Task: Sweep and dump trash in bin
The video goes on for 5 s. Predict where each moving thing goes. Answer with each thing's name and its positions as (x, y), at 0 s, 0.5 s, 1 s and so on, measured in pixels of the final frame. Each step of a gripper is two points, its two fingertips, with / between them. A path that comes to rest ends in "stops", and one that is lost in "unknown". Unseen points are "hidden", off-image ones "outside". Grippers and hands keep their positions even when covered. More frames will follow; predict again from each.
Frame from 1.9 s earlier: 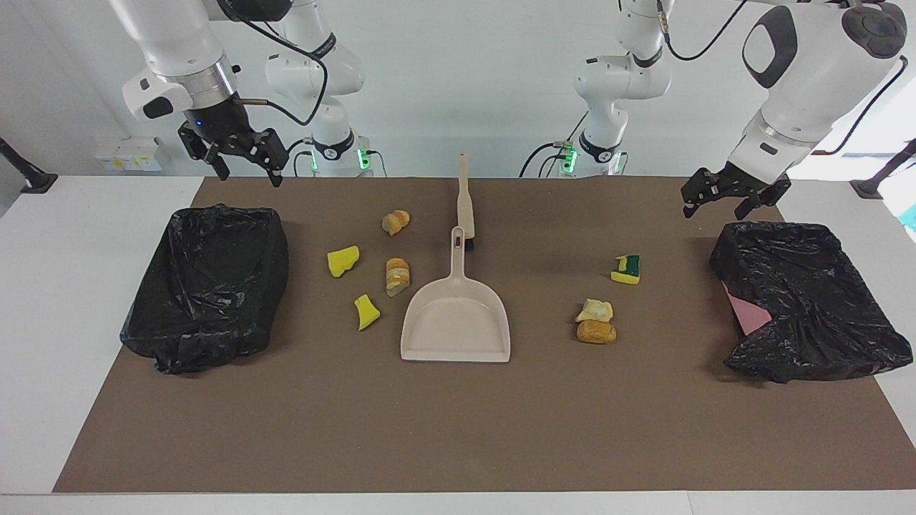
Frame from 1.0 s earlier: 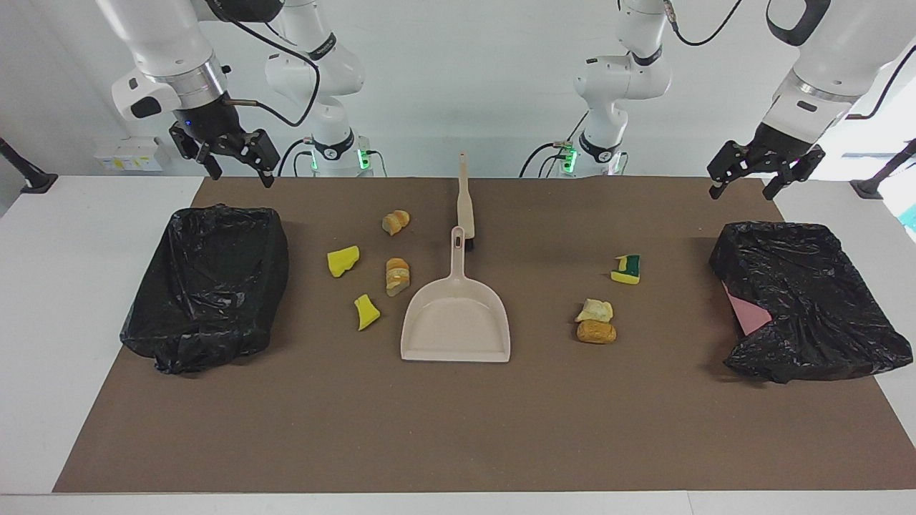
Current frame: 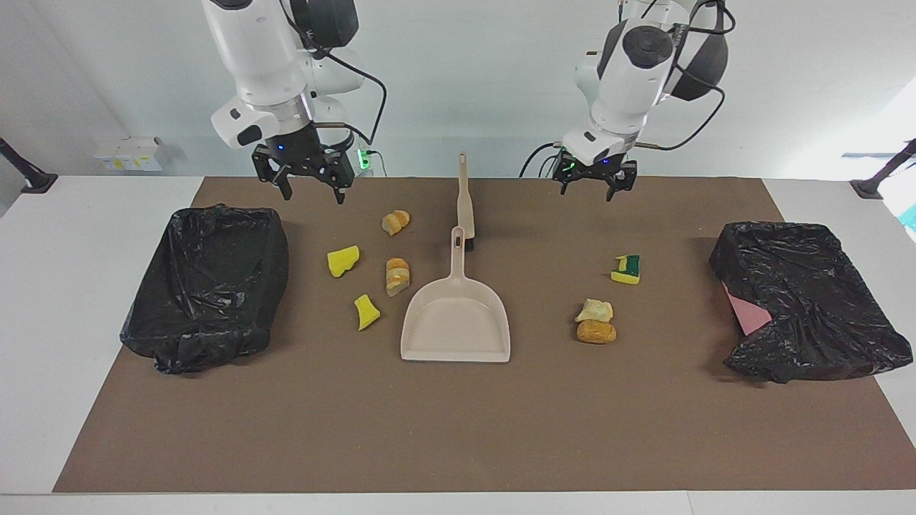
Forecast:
beige dustpan: (455, 312) (455, 312) (455, 312) (455, 312) (455, 312) (455, 312) (466, 315) (474, 317) (465, 315) (458, 312) (451, 310)
beige hand brush: (465, 205) (465, 205) (465, 205) (465, 205) (465, 205) (465, 205) (477, 209) (535, 239) (605, 234) (637, 225) (653, 216)
green and yellow sponge: (625, 269) (625, 269) (625, 269) (625, 269) (625, 269) (625, 269) (625, 269) (625, 269) (649, 263) (673, 256) (673, 256)
robot's left gripper: (566, 193)/(608, 199) (489, 190)/(525, 196) (449, 178)/(482, 185) (442, 185)/(473, 190) (448, 186)/(468, 189) (461, 188)/(470, 189) (488, 202)/(497, 202) (529, 221)/(539, 219) (577, 214)/(585, 208) (605, 212)/(611, 204) (623, 205)/(629, 197)
robot's right gripper: (291, 197)/(340, 201) (357, 221)/(403, 223) (406, 262)/(448, 262) (441, 270)/(480, 269) (437, 270)/(472, 269) (448, 272)/(461, 271) (448, 273)/(460, 269) (435, 285)/(445, 277) (419, 299)/(425, 288) (407, 302)/(410, 291) (404, 301)/(407, 290)

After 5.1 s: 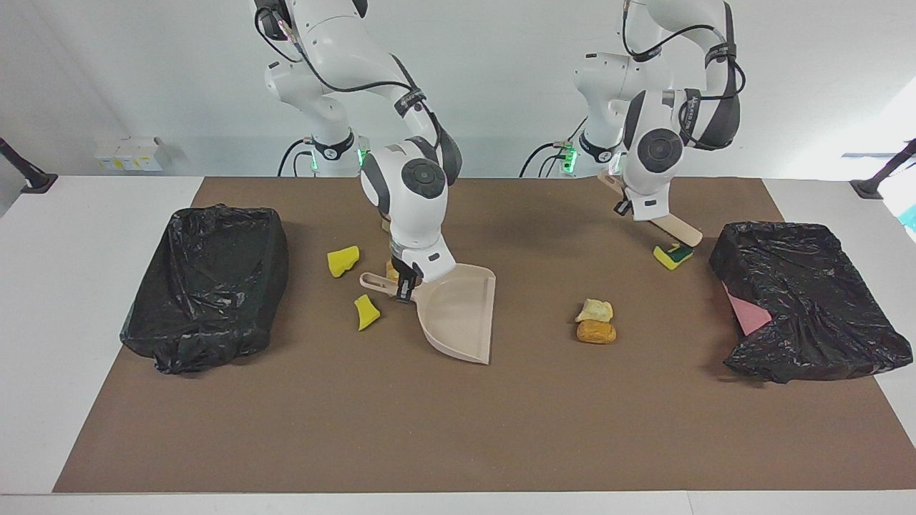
beige hand brush: (657, 213) (649, 224) (626, 250) (617, 264) (614, 288) (590, 302) (517, 284) (493, 272) (518, 280) (522, 271) (494, 254)
green and yellow sponge: (673, 256) (661, 263) (632, 280) (614, 290) (600, 296) (574, 299) (501, 282) (478, 280) (480, 280) (481, 280) (464, 278)
pale yellow crumpled scrap: (594, 310) (594, 310) (594, 310) (591, 312) (582, 316) (559, 318) (486, 301) (470, 299) stops
brown bread roll: (595, 332) (595, 332) (595, 332) (595, 333) (592, 337) (568, 341) (491, 334) (460, 333) stops
robot's left gripper: (632, 204)/(638, 196) (621, 225)/(627, 218) (581, 245)/(589, 242) (602, 242)/(612, 240) (618, 266)/(628, 265) (582, 281)/(592, 281) (513, 260)/(523, 262) (486, 246)/(496, 248) (529, 256)/(539, 256) (523, 247)/(532, 247) (476, 224)/(486, 225)

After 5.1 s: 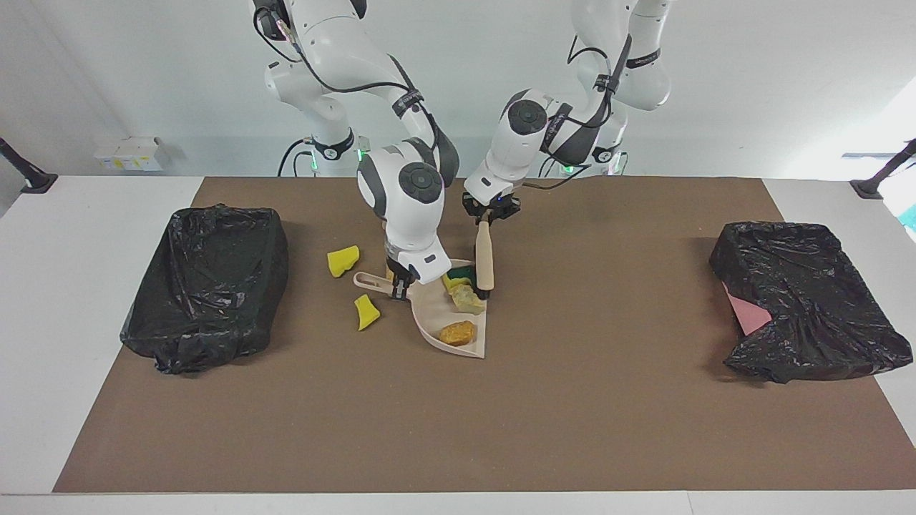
beige dustpan: (441, 303) (419, 301) (373, 288) (264, 255) (197, 234) (166, 225) (167, 222) (166, 229) (166, 230) (157, 227) (171, 243)
beige hand brush: (484, 249) (527, 268) (515, 254) (498, 221) (493, 216) stops
green and yellow sponge: (458, 278) (441, 277) (398, 264) (299, 230) (230, 208) (199, 201) (199, 203) (200, 214) (206, 218) (225, 228) (236, 228)
pale yellow crumpled scrap: (467, 299) (446, 294) (401, 282) (296, 248) (230, 225) (207, 219) (211, 222) (210, 233) (216, 238) (233, 255) hidden
brown bread roll: (457, 333) (435, 331) (386, 320) (271, 285) (208, 262) (188, 255) (193, 256) (191, 266) (211, 278) (218, 306) hidden
robot's left gripper: (478, 226)/(487, 227) (521, 250)/(531, 250) (496, 229)/(506, 228) (481, 198)/(490, 197) (475, 200)/(493, 198) (495, 227)/(527, 220) (541, 273)/(577, 266) (596, 286)/(635, 282) (665, 258)/(710, 260) (699, 217)/(748, 217) (717, 192)/(765, 192)
robot's right gripper: (398, 300)/(400, 288) (382, 300)/(384, 288) (308, 277)/(312, 265) (200, 246)/(207, 234) (120, 226)/(126, 214) (108, 220)/(111, 207) (105, 210)/(109, 197) (110, 212)/(115, 200) (110, 205)/(115, 192) (76, 185)/(83, 173) (94, 209)/(101, 196)

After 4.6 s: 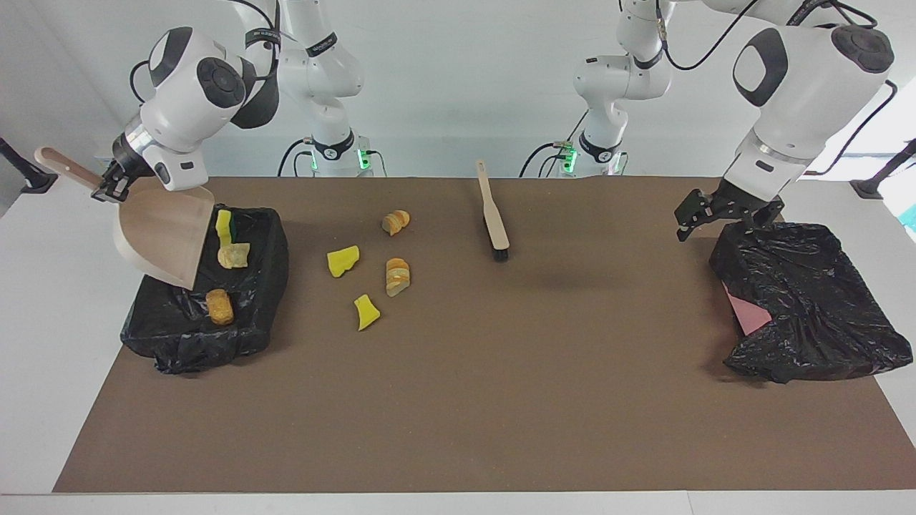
beige dustpan: (156, 227) (177, 248) (257, 293) (353, 340) (407, 357) (449, 359) (505, 353) (511, 348) stops
green and yellow sponge: (225, 226) (240, 228) stops
robot's left gripper: (709, 206)/(759, 207) (715, 190)/(764, 190) (715, 188)/(763, 188) (706, 186)/(753, 187) (705, 186)/(752, 187) (700, 186)/(747, 188) (695, 187)/(742, 189) (680, 199)/(728, 202) (671, 232)/(719, 236) (606, 269)/(651, 271) (528, 287)/(570, 288)
robot's right gripper: (72, 183)/(79, 171) (115, 221)/(123, 209) (214, 258)/(226, 247) (319, 292)/(335, 287) (419, 307)/(434, 306) (480, 307)/(495, 306) (492, 305)/(506, 305) (489, 296)/(521, 294) (479, 256)/(519, 252) (476, 197)/(512, 191) (474, 191)/(505, 184)

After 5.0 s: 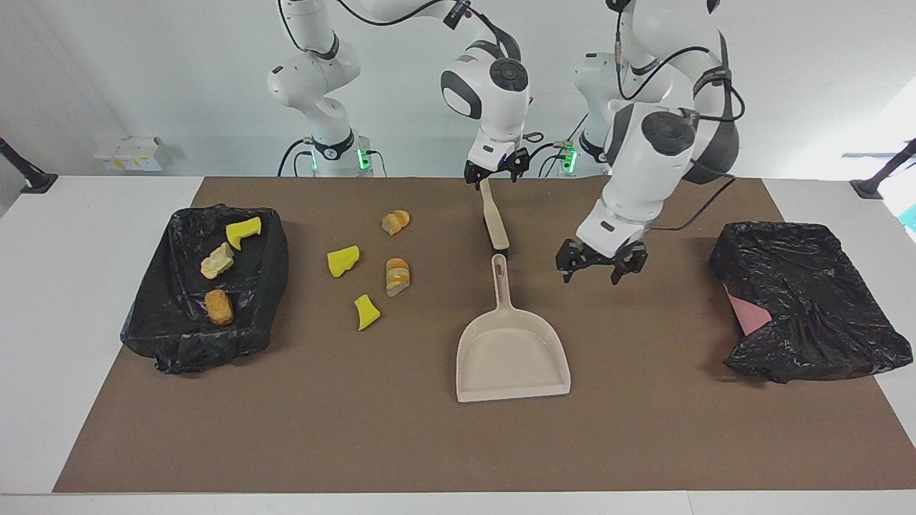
beige dustpan: (512, 348) (512, 348) (512, 348) (515, 350) (541, 355) (570, 352) (593, 348) (584, 342) (549, 303) (504, 266) (495, 271)
beige hand brush: (492, 215) (492, 215) (492, 215) (492, 213) (484, 204) (423, 205) (362, 211) (341, 219) (338, 243) (376, 267) (425, 253)
yellow sponge piece: (342, 260) (342, 260) (342, 260) (342, 260) (342, 260) (342, 260) (342, 260) (342, 260) (355, 264) (394, 270) (448, 264)
yellow sponge piece: (366, 312) (366, 312) (366, 312) (366, 312) (366, 312) (366, 312) (366, 312) (366, 312) (366, 312) (380, 318) (400, 321)
striped bread roll: (398, 276) (398, 276) (398, 276) (398, 276) (398, 276) (398, 276) (398, 276) (398, 276) (398, 276) (416, 276) (468, 275)
robot's left gripper: (528, 287)/(571, 288) (499, 289)/(540, 290) (485, 289)/(522, 289) (496, 291)/(509, 291) (526, 294)/(540, 294) (582, 278)/(597, 281) (612, 281)/(626, 287) (612, 276)/(622, 287) (592, 257)/(597, 269) (555, 242)/(559, 252) (540, 247)/(544, 257)
robot's right gripper: (474, 191)/(505, 184) (474, 189)/(501, 184) (472, 188)/(495, 183) (479, 187)/(488, 185) (478, 176)/(487, 176) (421, 159)/(431, 162) (366, 185)/(374, 190) (343, 196)/(351, 201) (350, 217)/(360, 220) (378, 232)/(388, 233) (422, 218)/(431, 217)

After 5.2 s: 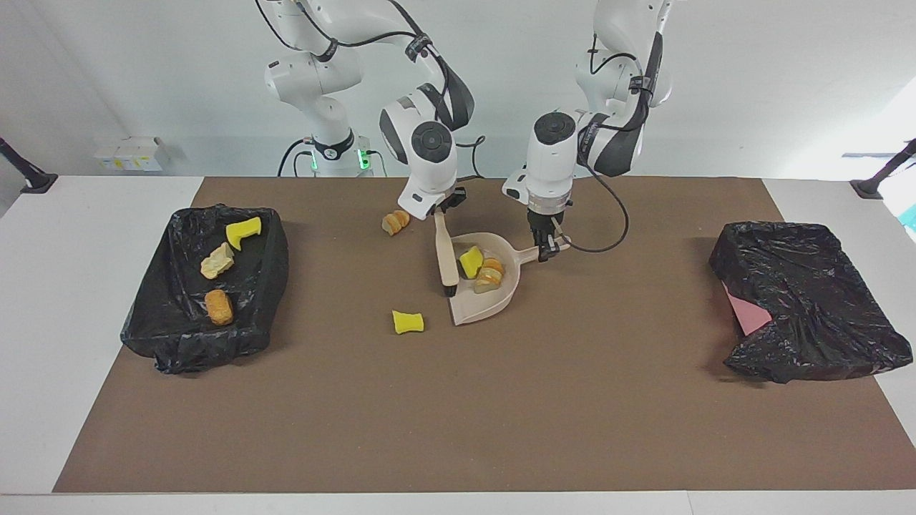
beige dustpan: (491, 273) (491, 273) (496, 282) (495, 279) (493, 274) (494, 267) (495, 257) (491, 247) stops
beige hand brush: (445, 248) (448, 246) (373, 303) (396, 308) (438, 274) (424, 246) (398, 224) (378, 207) (380, 199) (406, 212) (452, 238)
yellow sponge piece: (471, 262) (471, 262) (475, 274) (475, 270) (473, 262) (481, 251) (487, 241) (485, 232) stops
yellow sponge piece: (408, 322) (408, 322) (408, 322) (420, 313) (466, 281) (475, 272) (479, 263) (475, 253) stops
striped bread roll: (490, 275) (490, 275) (501, 283) (500, 279) (498, 274) (502, 269) (505, 262) (501, 254) stops
small croissant: (395, 222) (395, 222) (395, 222) hidden (395, 222) (395, 222) (395, 222) (395, 222) (396, 222) (417, 234) (441, 250)
robot's right gripper: (437, 211)/(447, 209) (411, 225)/(422, 225) (360, 264)/(371, 263) (378, 271)/(389, 270) (433, 228)/(442, 225) (414, 208)/(425, 205) (386, 173)/(397, 174) (379, 157)/(388, 160) (393, 163)/(402, 165) (416, 186)/(426, 186) (454, 207)/(463, 206)

